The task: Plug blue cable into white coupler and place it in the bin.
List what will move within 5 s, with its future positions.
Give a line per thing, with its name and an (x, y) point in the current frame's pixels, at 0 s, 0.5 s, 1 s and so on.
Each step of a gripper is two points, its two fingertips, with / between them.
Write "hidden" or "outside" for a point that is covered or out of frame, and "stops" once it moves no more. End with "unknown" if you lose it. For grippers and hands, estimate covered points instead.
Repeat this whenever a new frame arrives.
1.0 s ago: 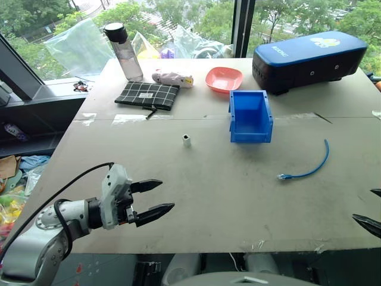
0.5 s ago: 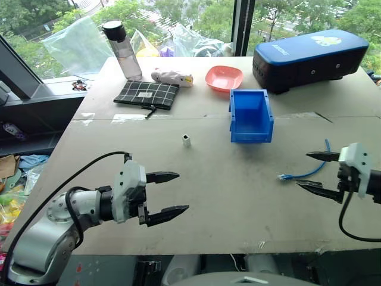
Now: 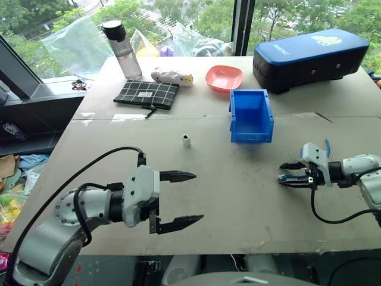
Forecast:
blue network cable: (311, 170) (314, 168) (300, 167) (287, 166) (277, 165) (274, 162) (276, 143) (285, 125) (282, 129) (281, 134) (278, 132)
white coupler: (186, 141) (186, 141) (186, 141) (186, 141) (186, 141) (186, 141) hidden hidden hidden (186, 141) (195, 146)
left gripper: (196, 176)/(204, 216) (193, 175)/(202, 212) (211, 165)/(220, 197) (229, 156)/(237, 183) (243, 154)/(248, 173) (245, 165)/(247, 170) (248, 151)/(249, 155) (250, 140)/(251, 143) (216, 132)/(225, 140) (175, 126)/(191, 139) (192, 137)/(203, 151)
right gripper: (279, 166)/(278, 182) (277, 170)/(277, 176) (286, 175)/(282, 185) (295, 180)/(288, 194) (303, 180)/(291, 199) (303, 166)/(286, 189) (273, 147)/(265, 160) (250, 132)/(248, 135) (248, 134)/(246, 138) (250, 138)/(248, 141) (247, 141)/(245, 145)

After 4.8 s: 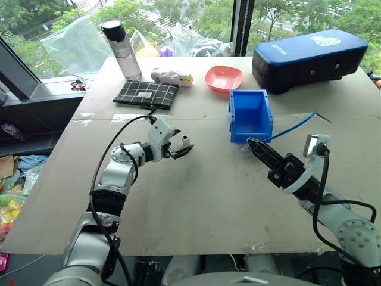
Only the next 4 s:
blue network cable: (280, 133) (275, 130) (266, 126) (256, 124) (247, 123) (239, 127) (233, 130) (250, 114) (273, 77)
white coupler: (186, 141) (209, 154) (229, 169) (228, 170) (227, 171) (227, 172) (226, 173) (231, 156) (239, 119)
left gripper: (181, 130)/(194, 145) (208, 148)/(215, 159) (231, 166)/(234, 175) (230, 166)/(233, 176) (229, 167)/(232, 177) (229, 168)/(232, 178) (228, 168)/(231, 178) (216, 156)/(224, 172) (201, 133)/(217, 154)
right gripper: (249, 138)/(247, 141) (243, 146)/(241, 150) (236, 154)/(233, 159) (231, 155)/(229, 160) (227, 156)/(225, 161) (224, 161)/(222, 167) (223, 164)/(222, 170) (231, 144)/(229, 149) (242, 104)/(239, 108)

